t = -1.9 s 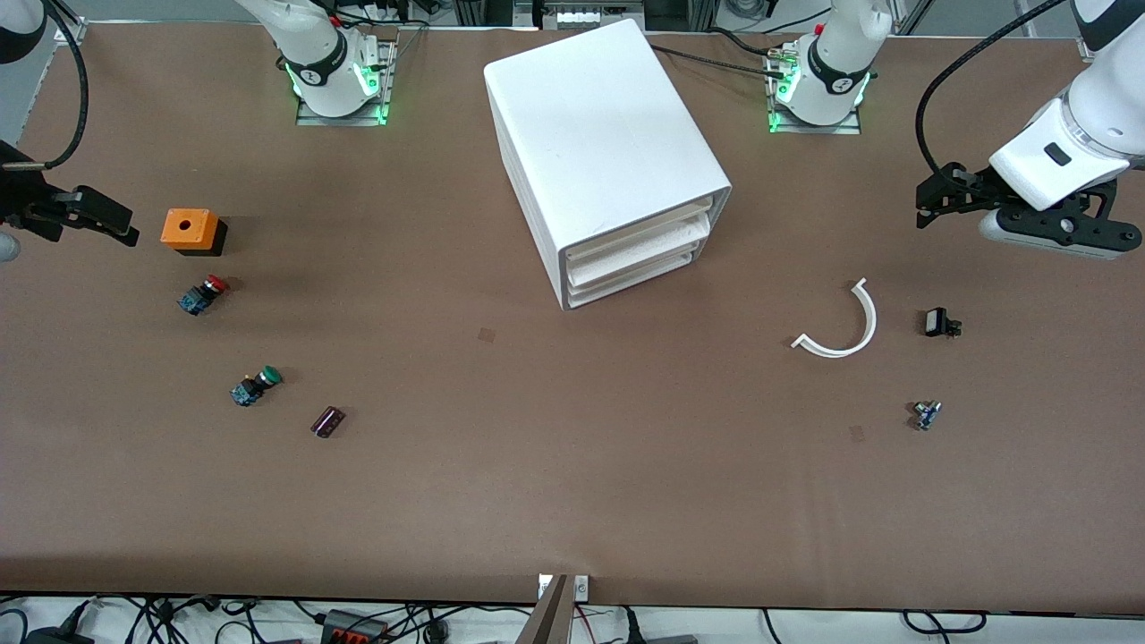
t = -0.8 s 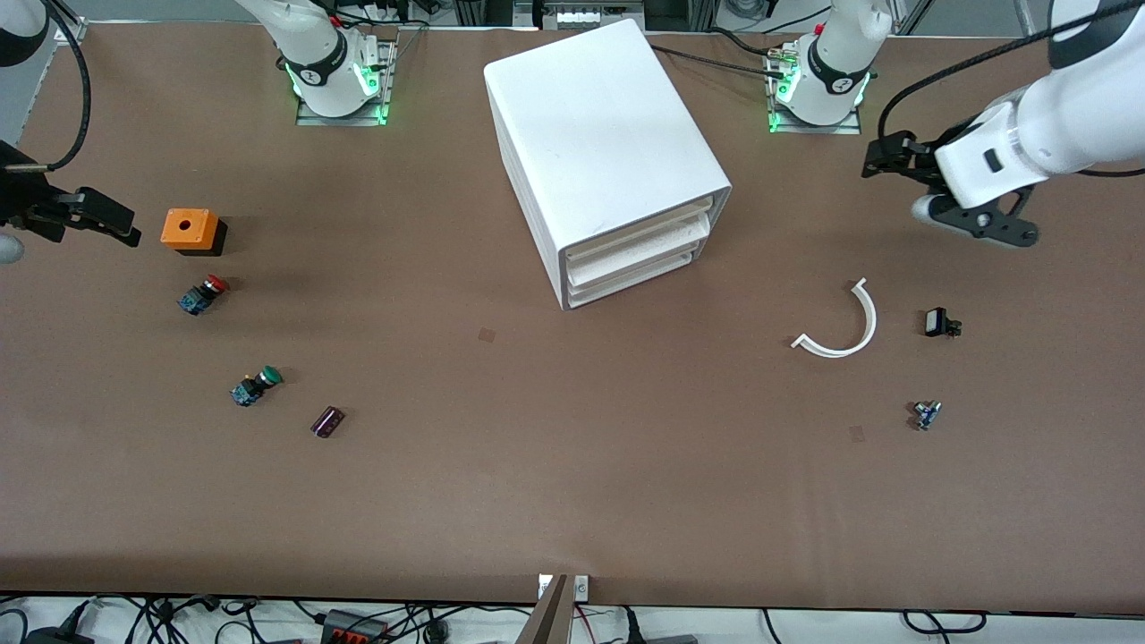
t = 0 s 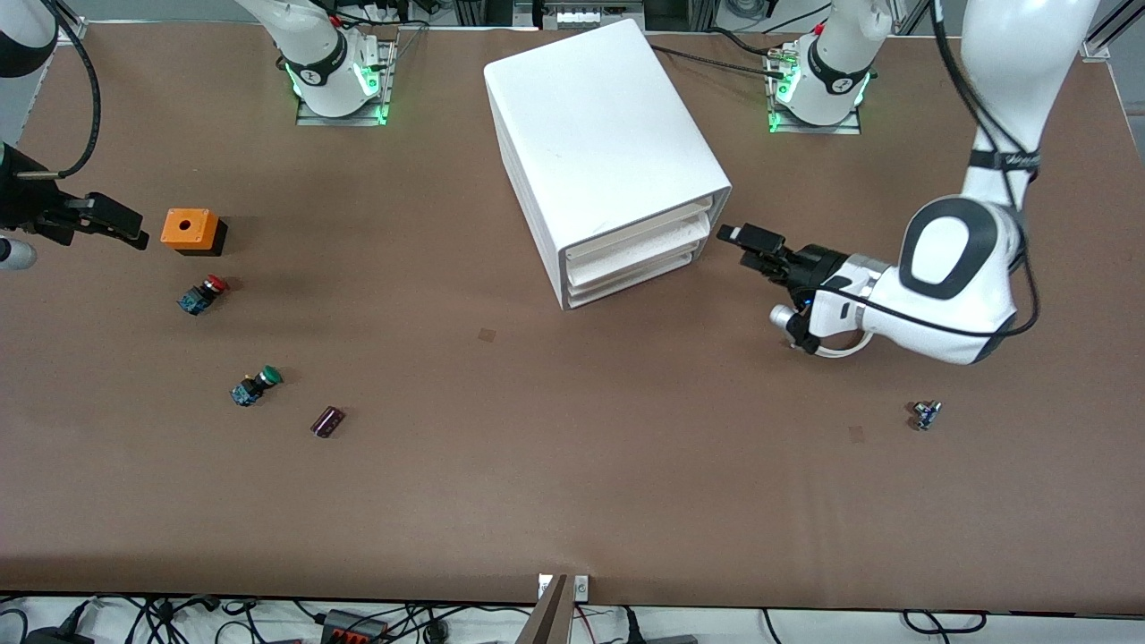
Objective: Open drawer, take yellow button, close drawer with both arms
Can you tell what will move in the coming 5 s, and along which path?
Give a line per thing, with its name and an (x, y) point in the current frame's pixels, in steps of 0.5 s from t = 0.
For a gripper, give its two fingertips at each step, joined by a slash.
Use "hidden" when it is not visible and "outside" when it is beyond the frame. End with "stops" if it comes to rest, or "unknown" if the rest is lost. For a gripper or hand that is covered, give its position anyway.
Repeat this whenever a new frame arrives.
white top drawer: (607, 161) (607, 161) (607, 161) (607, 161) (623, 191) (657, 254) (670, 282) stops
yellow push button: hidden hidden hidden hidden (628, 222) (655, 269) (665, 297) stops
robot's left gripper: (719, 232)/(740, 257) (689, 233)/(690, 256) (671, 213)/(671, 231) (661, 210)/(661, 216) (675, 233)/(675, 237) (715, 304)/(715, 308) (729, 336)/(730, 340) (756, 342)/(772, 361) (804, 317)/(854, 340) (848, 339)/(908, 362) (866, 346)/(926, 367)
robot's right gripper: (73, 239)/(142, 243) (83, 242)/(152, 245) (83, 242)/(152, 245) (84, 243)/(153, 246) (86, 246)/(154, 248) (122, 253)/(186, 255) (232, 275)/(291, 293) (367, 283)/(412, 321) (460, 282)/(482, 334) (561, 275)/(573, 329) (607, 262)/(614, 314)

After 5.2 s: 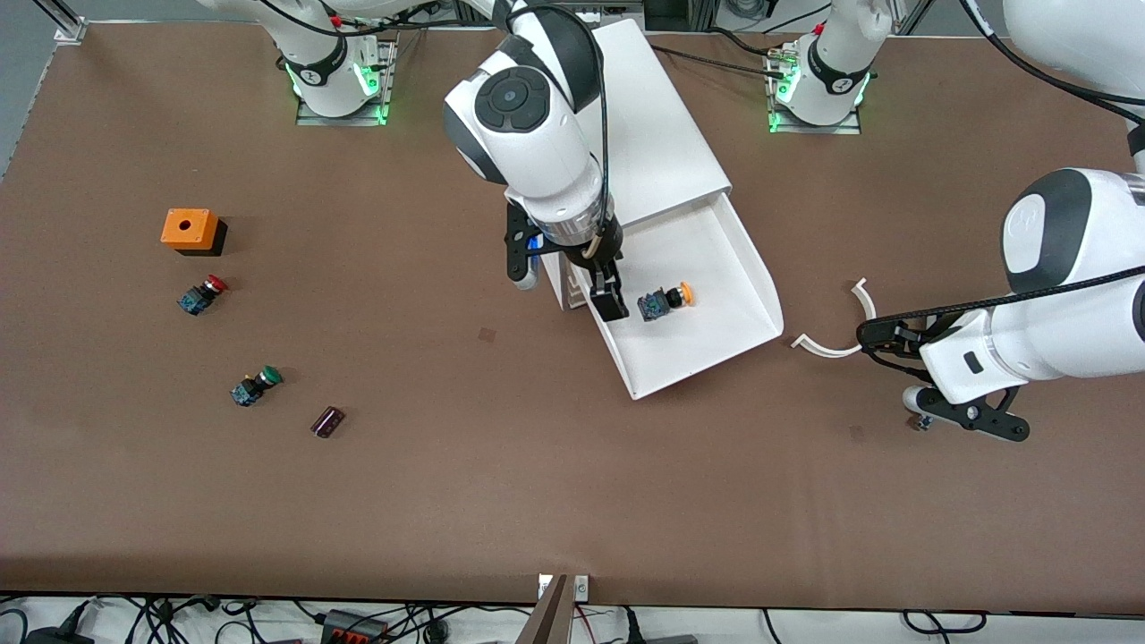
yellow push button: (666, 301) (666, 301) (666, 301) (666, 301) (666, 301) (666, 301) (667, 301) (668, 301) (642, 311) (585, 334) (528, 356)
robot's left gripper: (866, 347)/(926, 367) (865, 346)/(925, 365) (864, 346)/(925, 365) (864, 346)/(924, 365) (863, 346)/(923, 365) (862, 346)/(922, 365) (861, 346)/(921, 365) (860, 345)/(920, 365) (860, 345)/(920, 365) (850, 348)/(912, 360) (800, 378)/(862, 377)
robot's right gripper: (616, 262)/(621, 315) (629, 263)/(633, 316) (637, 265)/(641, 317) (649, 264)/(652, 316) (650, 270)/(654, 321) (652, 273)/(654, 324) (654, 284)/(656, 317) (656, 290)/(657, 313) (664, 292)/(664, 315) (615, 328)/(612, 354) (508, 350)/(510, 377)

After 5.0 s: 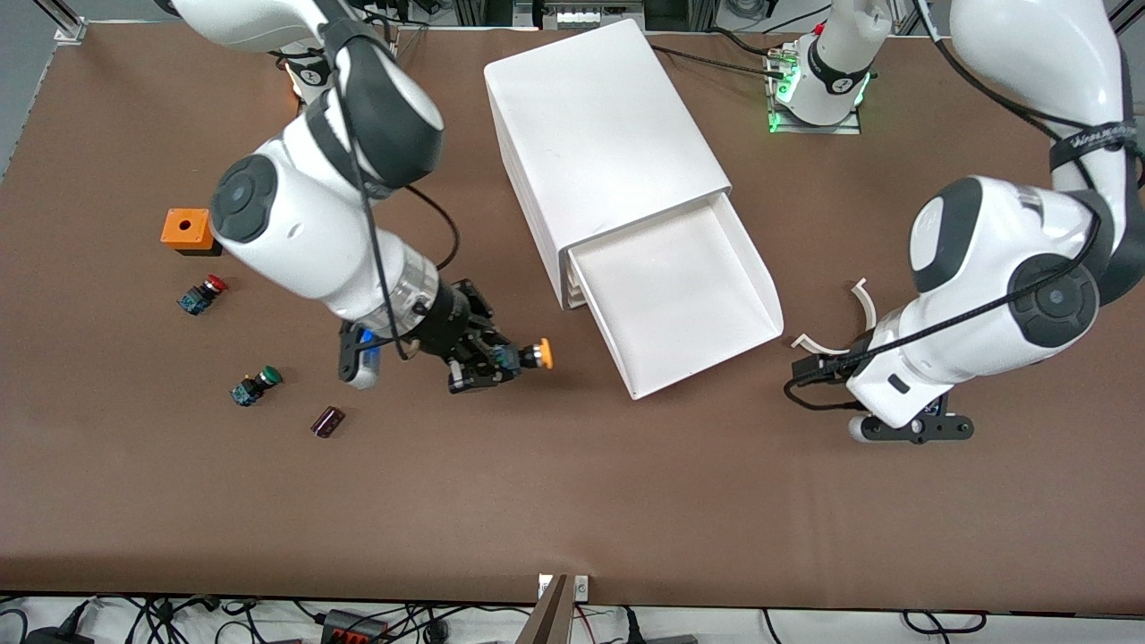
white top drawer: (671, 286) (671, 286) (671, 286) (670, 285) (662, 272) (639, 228) (614, 177) (607, 161) stops
yellow push button: (524, 358) (434, 335) (374, 310) (358, 313) (371, 320) stops
robot's left gripper: (799, 382)/(860, 381) (762, 425)/(819, 421) (737, 444)/(788, 425) (698, 413)/(747, 391) (682, 368)/(732, 345) (656, 330)/(706, 309) (635, 285)/(685, 269) (626, 265)/(676, 249) (625, 259)/(674, 245) (691, 306)/(746, 294) (830, 325)/(897, 335)
robot's right gripper: (502, 350)/(505, 377) (409, 340)/(425, 357) (355, 317)/(377, 324) (345, 323)/(366, 322) (361, 331)/(381, 329) (361, 331)/(384, 329) (342, 341)/(390, 338) (287, 325)/(343, 327) (186, 307)/(249, 315) (121, 300)/(186, 311) (13, 270)/(83, 283)

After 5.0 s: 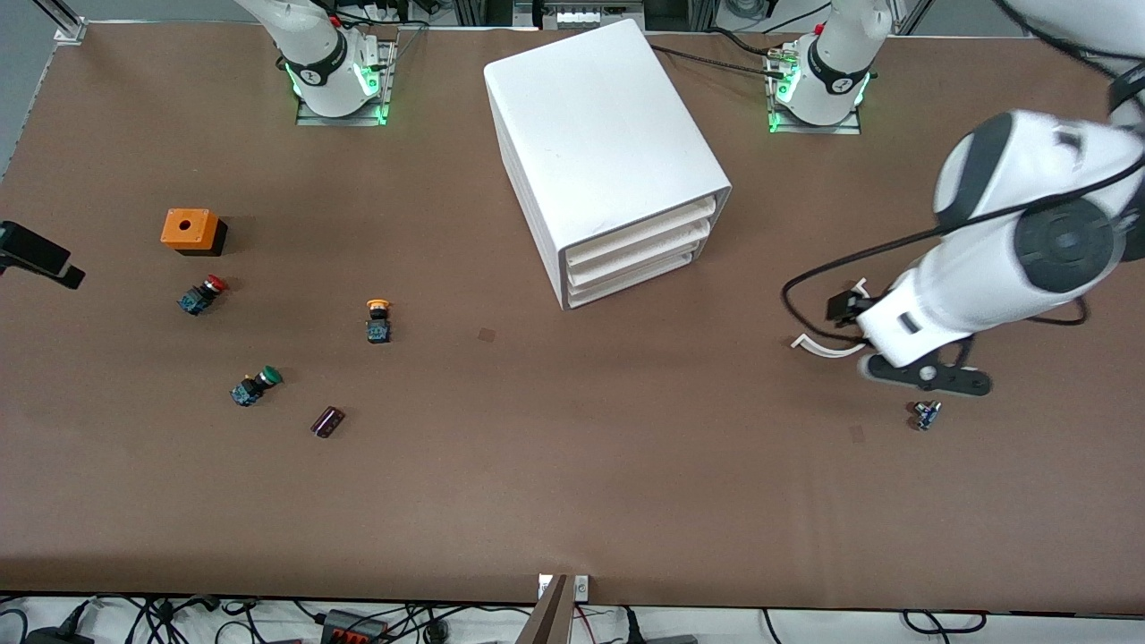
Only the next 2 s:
robot's left gripper: (838, 321)/(905, 332) (940, 256)/(1011, 262) (941, 220)/(1012, 236) (941, 227)/(1012, 242) (947, 232)/(1019, 247)
robot's right gripper: (8, 269)/(78, 281) (2, 267)/(73, 275) (30, 239)/(100, 247) (37, 227)/(106, 234) (35, 227)/(105, 234)

